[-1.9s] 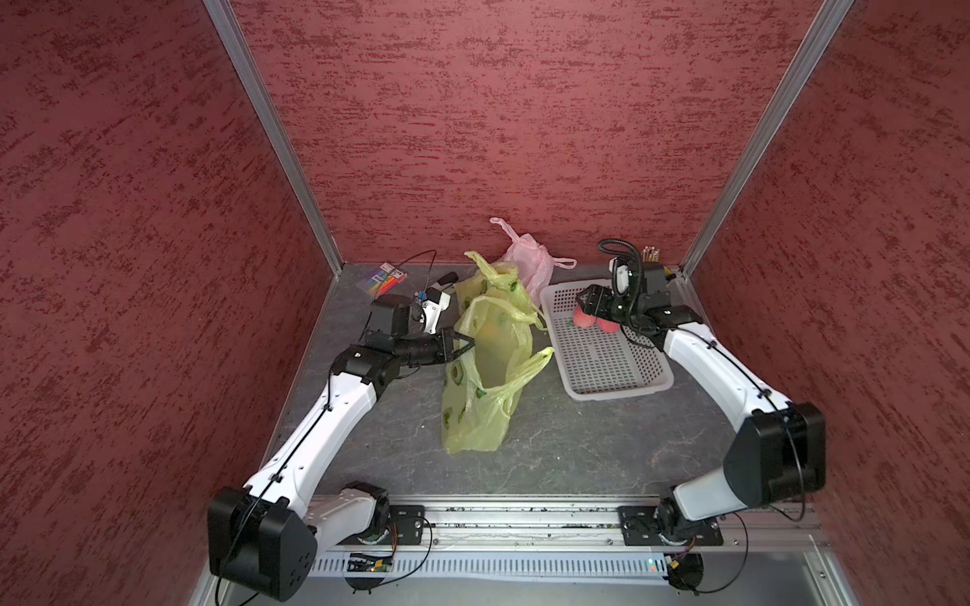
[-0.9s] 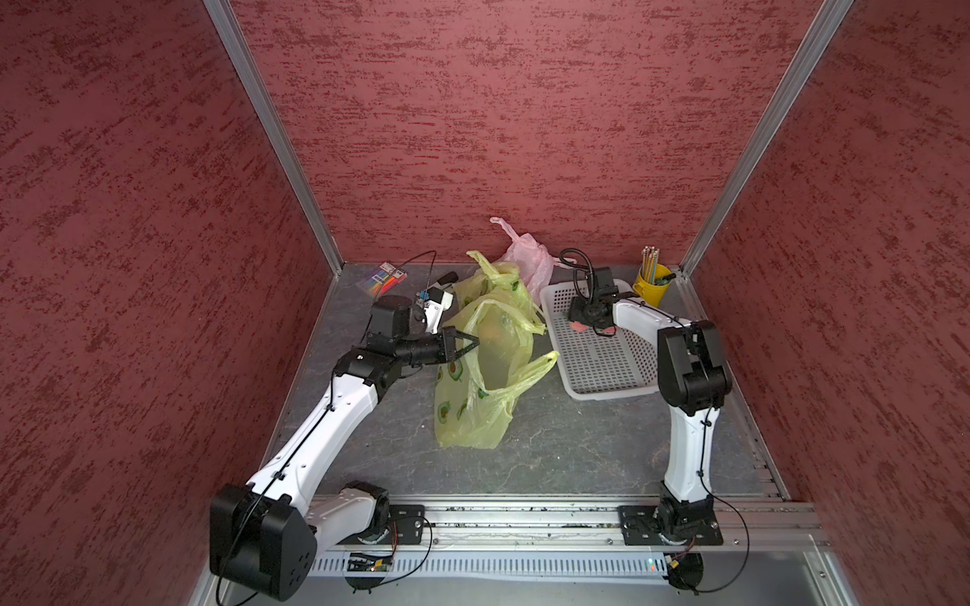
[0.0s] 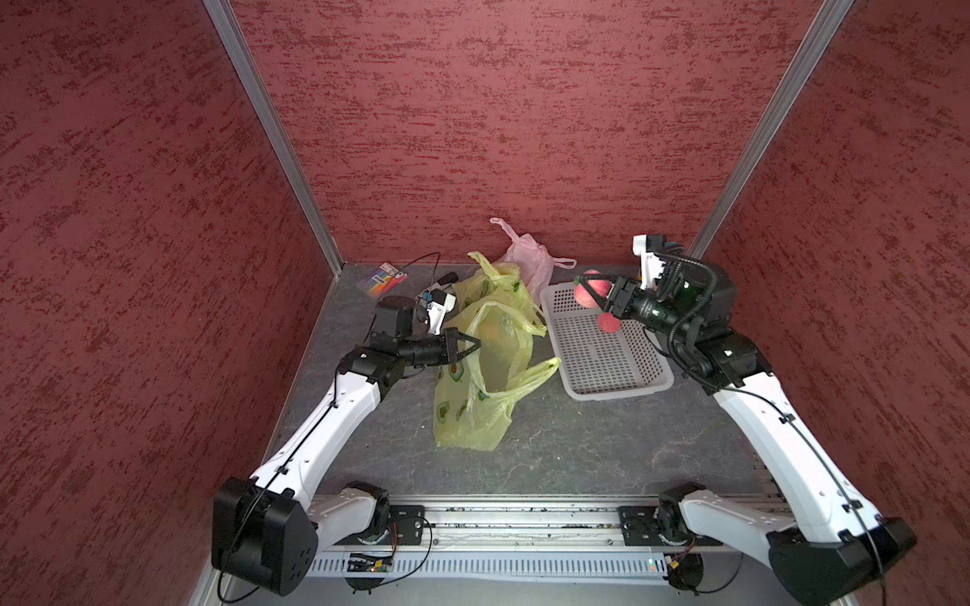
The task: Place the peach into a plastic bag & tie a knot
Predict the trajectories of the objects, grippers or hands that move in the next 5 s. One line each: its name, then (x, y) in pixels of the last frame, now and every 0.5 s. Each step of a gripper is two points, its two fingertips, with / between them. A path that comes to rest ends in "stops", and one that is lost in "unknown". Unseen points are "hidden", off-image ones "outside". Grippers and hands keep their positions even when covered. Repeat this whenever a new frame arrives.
pink peach: (591, 292) (512, 338) (496, 353) (510, 374) (526, 396) (535, 408) (535, 406) (519, 381) (489, 374) (471, 384) (450, 391)
green avocado-print plastic bag: (485, 379) (487, 380) (471, 380) (466, 390) (460, 400) (456, 407) stops
robot's left gripper: (480, 344)/(480, 344) (483, 342)/(483, 342) (485, 343)/(485, 343) (474, 350)/(474, 350) (470, 358)/(470, 358) (466, 370)/(466, 370) (465, 372)/(465, 372) (469, 374)/(469, 374) (472, 370)/(472, 370) stops
robot's right gripper: (580, 279)/(590, 281) (500, 331)/(513, 329) (482, 335)/(501, 333) (477, 335)/(495, 334) (539, 353)/(560, 353) (529, 415)/(557, 413) (519, 403)/(544, 402) (520, 360)/(536, 358) (474, 371)/(489, 370) (456, 380)/(477, 384) (485, 354)/(513, 352)

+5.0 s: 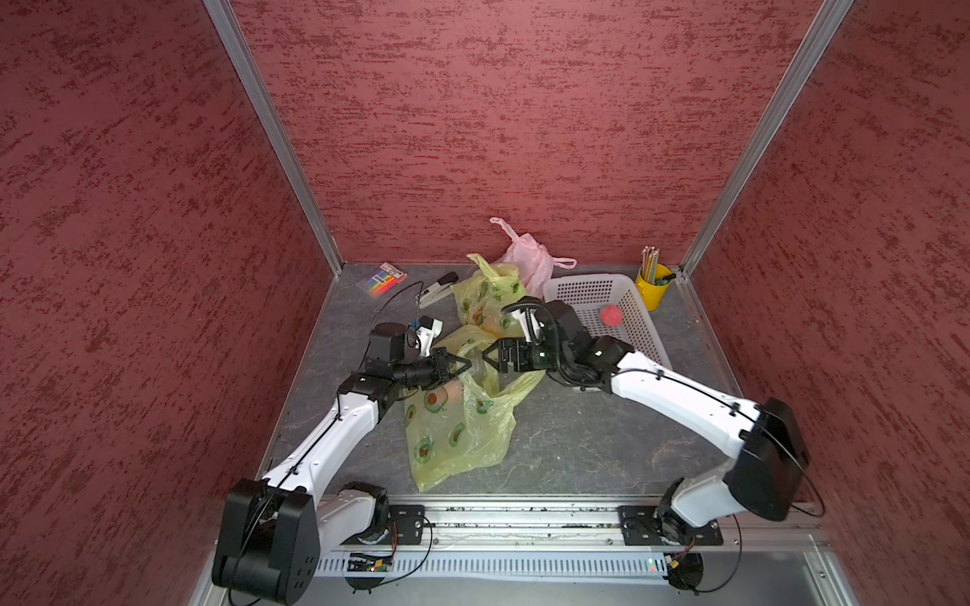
pink peach: (450, 391) (450, 391) (444, 400) (447, 400) (447, 400) (447, 400) (447, 400) (447, 402) (445, 409) stops
pink peach: (611, 315) hidden (611, 315) (607, 317) (604, 320) (591, 332) (520, 358) (497, 378) (447, 424) stops
robot's right gripper: (485, 354)/(513, 352) (559, 284)/(595, 289) (600, 297)/(630, 306) (594, 302)/(625, 310) (596, 307)/(617, 313) (597, 315)/(608, 319) (509, 345)/(519, 342) (483, 379)/(495, 378) (467, 381)/(485, 381) (504, 342)/(530, 337) (523, 354)/(550, 353)

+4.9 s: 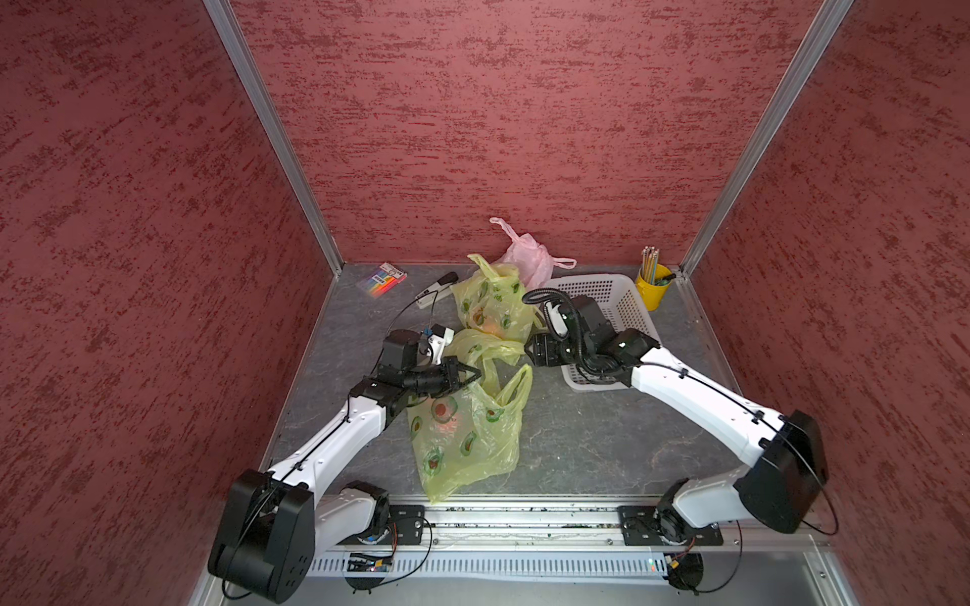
pink peach: (441, 411) (440, 412) (440, 412) (440, 412) (440, 412) (440, 412) (441, 406) (451, 392) stops
green avocado-print plastic bag: (468, 417) (465, 418) (465, 418) (465, 418) (465, 418) (465, 418) (470, 412) (479, 405) (484, 403) stops
robot's left gripper: (480, 374)/(480, 374) (480, 377)/(480, 377) (480, 377)/(480, 377) (481, 377)/(481, 377) (481, 378)/(481, 378) (482, 379)/(482, 379) (468, 374)/(480, 370) (451, 331)/(478, 344) (478, 293)/(507, 319) (496, 291)/(496, 291) (465, 288)/(465, 288)
robot's right gripper: (525, 348)/(551, 346) (516, 345)/(539, 352) (510, 344)/(529, 355) (510, 347)/(532, 361) (509, 346)/(528, 366) (511, 342)/(516, 350) (500, 290)/(500, 290) (489, 275)/(489, 275) (476, 283)/(476, 283) (477, 283)/(477, 283) (539, 296)/(565, 300)

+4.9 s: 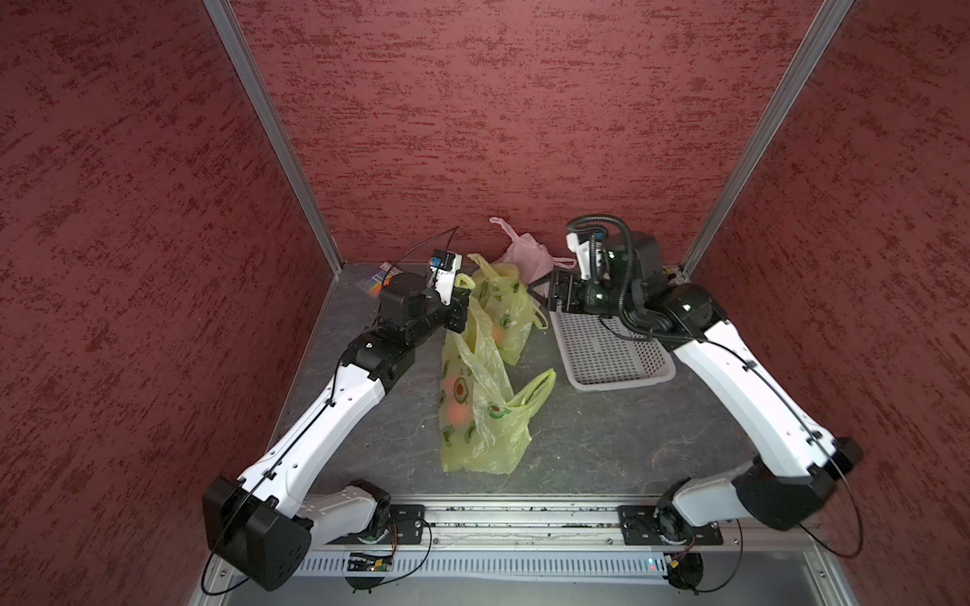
pink peach: (456, 389) (445, 388) (444, 388) (465, 389) (496, 391) (517, 391) (522, 392) (524, 392) (524, 394) (516, 421) (512, 431)
pink peach: (458, 414) (451, 412) (450, 412) (475, 413) (513, 414) (543, 414) (543, 415) (544, 416) (544, 417) (501, 429) (486, 431)
green avocado-print plastic bag: (487, 400) (479, 395) (477, 394) (494, 393) (520, 392) (541, 389) (545, 389) (547, 389) (548, 391) (517, 395) (508, 398)
robot's left gripper: (470, 289)/(470, 289) (450, 286)/(450, 286) (450, 289)/(450, 289) (447, 291)/(447, 291) (454, 322)/(454, 322) (477, 356)/(477, 356) (482, 351)/(482, 351) (485, 350)/(485, 350) (478, 348)/(492, 353) (457, 334)/(483, 353) (469, 327)/(483, 339)
robot's right gripper: (527, 290)/(554, 293) (533, 369)/(558, 378) (510, 363)/(531, 372) (513, 362)/(520, 365) (528, 260)/(528, 260) (511, 313)/(534, 309) (488, 295)/(502, 286) (459, 331)/(468, 326) (460, 326)/(461, 325) (459, 306)/(459, 306) (458, 306)/(458, 306)

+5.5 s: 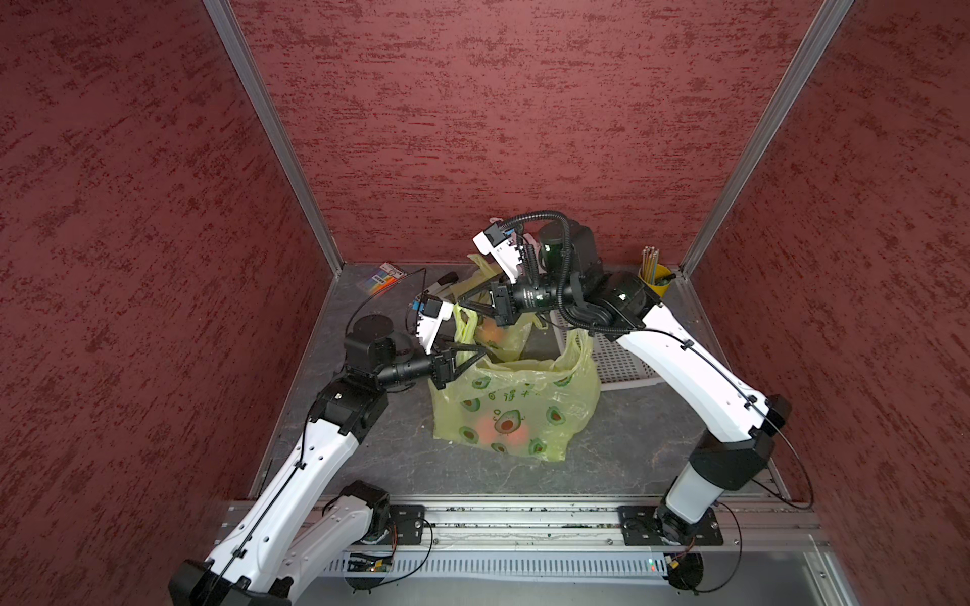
pink peach: (512, 430) (512, 432) (513, 434) (514, 435) (515, 432) (516, 422) (517, 409) (513, 405) (508, 404) (512, 402) (516, 400)
pink peach: (488, 429) (489, 431) (490, 433) (490, 433) (491, 432) (492, 423) (492, 412) (489, 409) (486, 411) (490, 414) (493, 416)
green avocado-print plastic bag: (512, 398) (514, 399) (514, 400) (514, 400) (511, 398) (509, 390) stops
robot's left gripper: (481, 347)/(484, 350) (480, 345)/(480, 345) (480, 344)/(480, 344) (480, 345)/(480, 345) (481, 346)/(481, 346) (488, 343)/(488, 343) (503, 340)/(503, 340) (509, 338)/(515, 343) (510, 336)/(521, 347) (511, 338)/(519, 345) (512, 337)/(515, 340)
robot's right gripper: (460, 301)/(460, 301) (479, 292)/(479, 292) (503, 284)/(527, 279) (559, 303)/(602, 300) (569, 305)/(572, 305) (519, 303)/(519, 303) (494, 312)/(494, 312) (489, 320)/(489, 320) stops

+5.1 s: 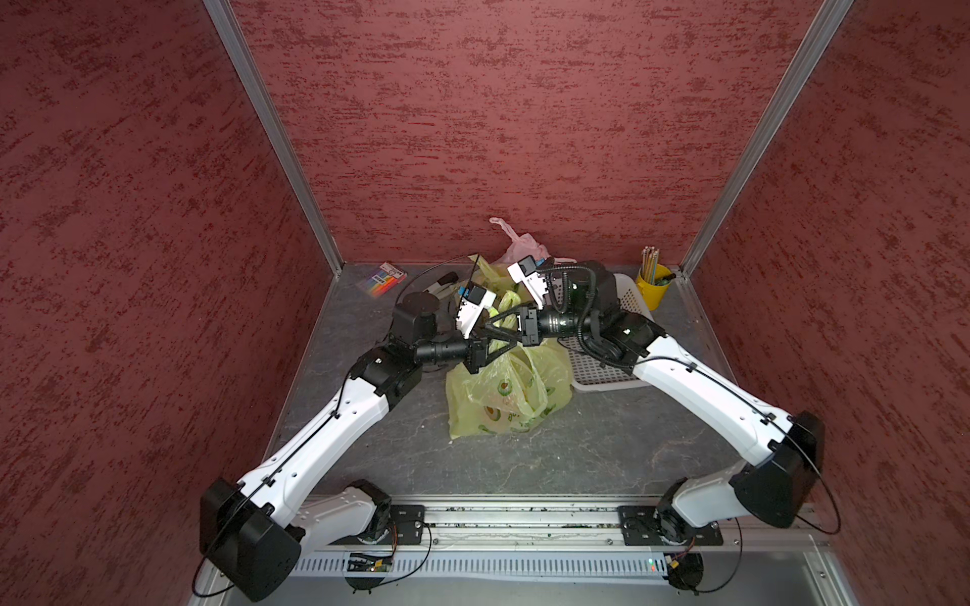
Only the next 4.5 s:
robot's left gripper: (513, 338)/(515, 340) (514, 334)/(514, 334) (517, 340)/(517, 340) (518, 343)/(518, 343) (513, 344)/(516, 346) (513, 346)/(515, 347) (513, 351)/(513, 351) (507, 354)/(509, 355) (497, 358)/(506, 361) (503, 364)/(511, 368)
robot's right gripper: (485, 326)/(485, 326) (492, 323)/(495, 321) (507, 289)/(520, 286) (495, 307)/(500, 307) (505, 311)/(505, 311) (517, 319)/(517, 319) (519, 360)/(519, 360) (508, 362)/(508, 362) stops

